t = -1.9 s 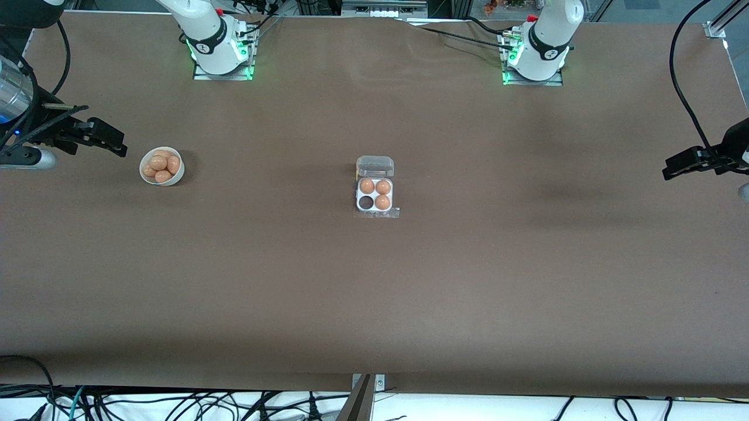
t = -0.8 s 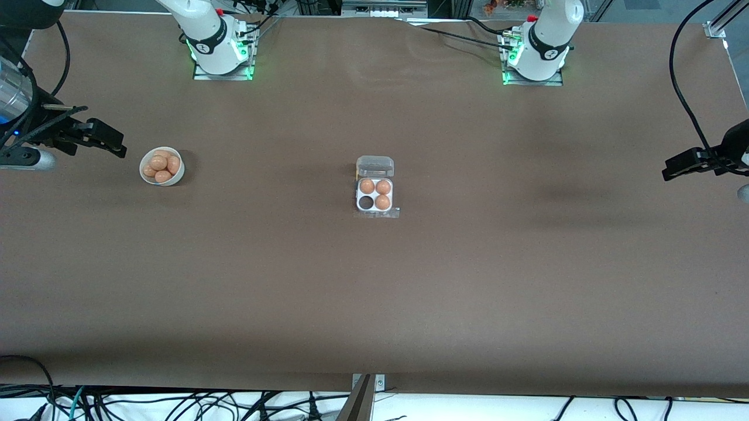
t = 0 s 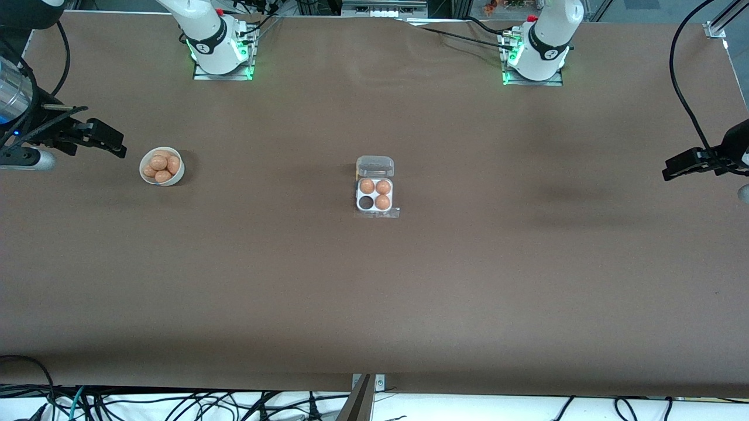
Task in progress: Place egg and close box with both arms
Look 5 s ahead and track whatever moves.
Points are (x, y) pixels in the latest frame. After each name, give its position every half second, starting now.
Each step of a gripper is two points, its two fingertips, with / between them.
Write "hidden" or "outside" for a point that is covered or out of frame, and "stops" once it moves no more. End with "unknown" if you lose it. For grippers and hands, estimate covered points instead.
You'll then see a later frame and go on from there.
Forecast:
robot's right gripper: (77, 151)/(122, 154) (77, 151)/(122, 154) (78, 152)/(123, 154) (81, 157)/(125, 160) (95, 167)/(137, 171) (97, 171)/(139, 178) (138, 163)/(173, 171) (140, 149)/(174, 156) (138, 151)/(173, 157) (136, 155)/(170, 160) (137, 159)/(168, 163)

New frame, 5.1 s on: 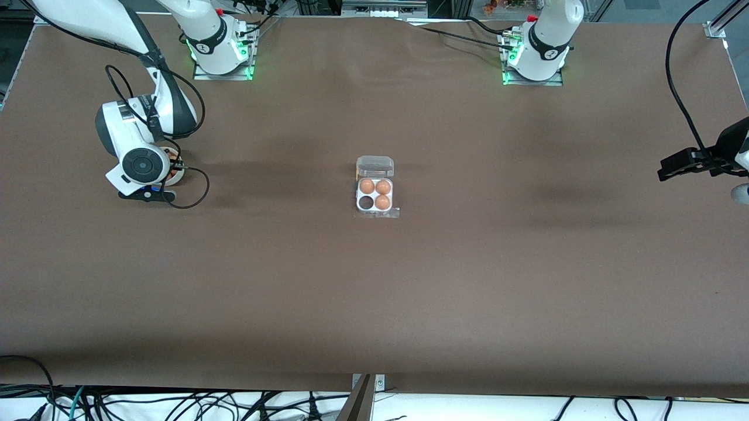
brown egg: hidden hidden hidden hidden hidden hidden hidden hidden hidden (217, 193) (276, 203)
robot's right gripper: (137, 160)/(168, 164) (140, 161)/(168, 164) (142, 163)/(166, 165) (144, 163)/(165, 165) (146, 163)/(165, 166) (147, 164)/(164, 166) (146, 167)/(163, 168) (142, 173)/(160, 174) (157, 179)/(175, 180) (202, 191)/(221, 191) (261, 202)/(279, 202)

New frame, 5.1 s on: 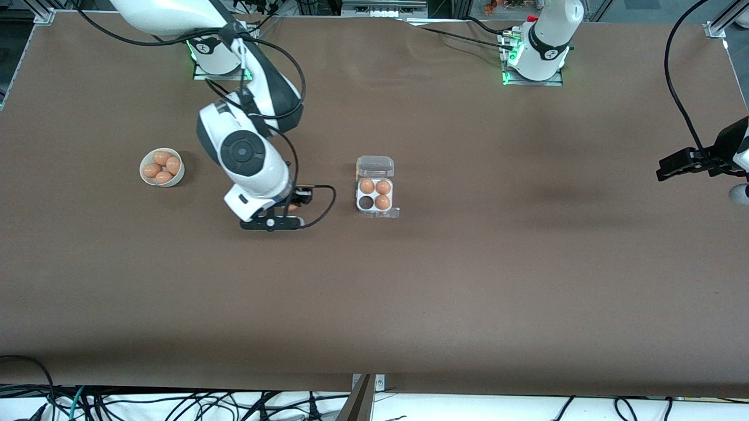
brown egg: (293, 206) (334, 208) (353, 204) (358, 203) (362, 203) stops
robot's left gripper: (660, 176)/(708, 171) (660, 176)/(708, 171) (660, 177)/(708, 172) (659, 177)/(707, 172) (659, 177)/(707, 172) (645, 177)/(693, 174) (592, 174)/(635, 174) (523, 145)/(540, 148) (451, 127)/(465, 128) (421, 116)/(423, 116) (394, 123)/(396, 123)
robot's right gripper: (279, 203)/(297, 203) (322, 205)/(339, 205) (347, 200)/(363, 199) (356, 205)/(372, 204) (361, 201)/(377, 200) (358, 202)/(375, 201) (344, 211)/(375, 210) (288, 222)/(321, 225) (215, 223)/(251, 229) (108, 186)/(151, 192) (58, 152)/(106, 156)

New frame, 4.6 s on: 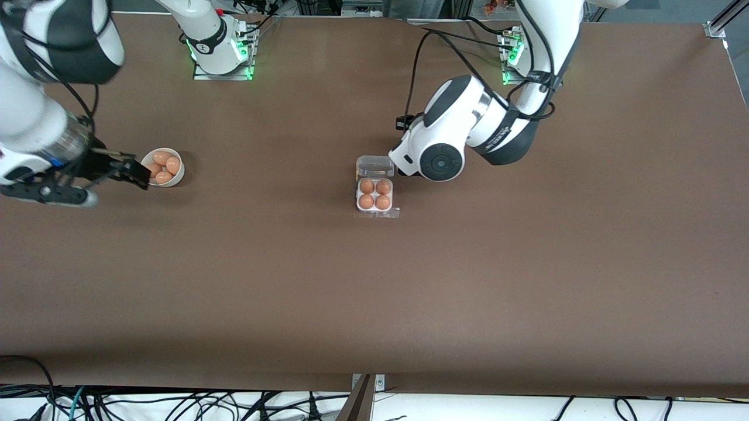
clear plastic egg box lid: (374, 166) hidden hidden hidden hidden (374, 193) stops
robot's left gripper: (418, 116)/(420, 116) (391, 125)/(394, 125) (375, 134)/(378, 134) (371, 150)/(373, 149) (374, 177)/(376, 177) (409, 206)/(430, 203) (501, 232)/(539, 232) (557, 242)/(602, 240) (614, 229)/(665, 228) (670, 194)/(721, 194) (644, 168)/(692, 167)
robot's right gripper: (100, 179)/(144, 185) (59, 151)/(107, 155) (66, 143)/(111, 150) (74, 144)/(119, 151) stops

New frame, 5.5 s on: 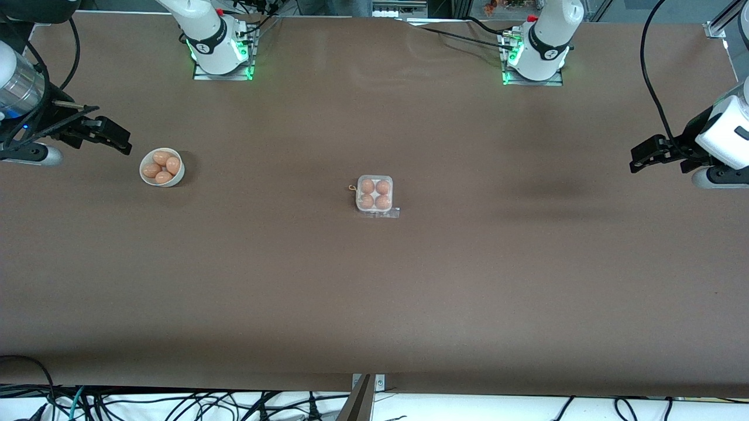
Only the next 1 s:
robot's left gripper: (633, 168)/(680, 168) (620, 173)/(666, 172) (621, 182)/(666, 180)

